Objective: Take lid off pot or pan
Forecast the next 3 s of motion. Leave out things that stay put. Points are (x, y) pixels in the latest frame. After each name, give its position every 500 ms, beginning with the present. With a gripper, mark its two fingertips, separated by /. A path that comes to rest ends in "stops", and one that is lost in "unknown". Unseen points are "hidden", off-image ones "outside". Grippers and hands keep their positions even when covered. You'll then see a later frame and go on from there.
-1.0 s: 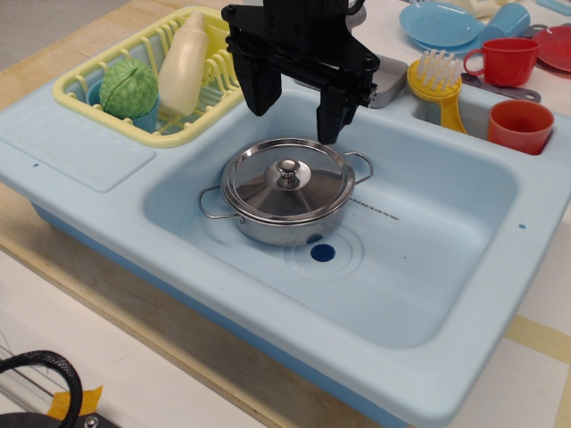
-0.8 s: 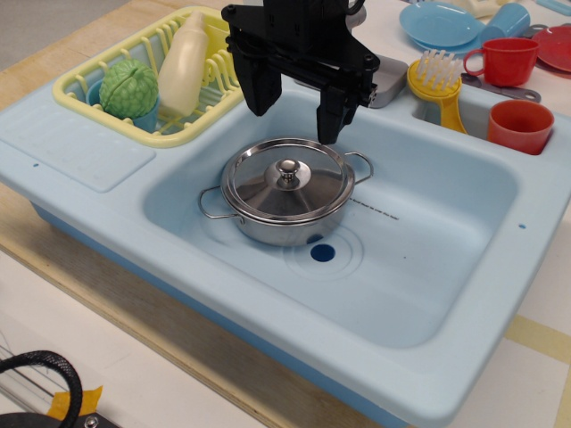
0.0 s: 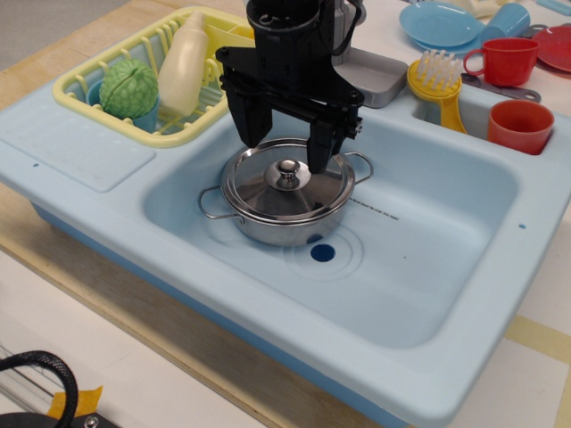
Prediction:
round steel pot lid: (288, 179) (288, 179) (288, 179) (288, 178) (291, 157) (325, 188) (361, 218)
black robot gripper: (253, 146)/(318, 173) (249, 163)/(312, 189) (254, 177)/(299, 195) (268, 185)/(293, 194) (273, 167)/(294, 174) (306, 200)/(330, 206) (344, 232)/(369, 236)

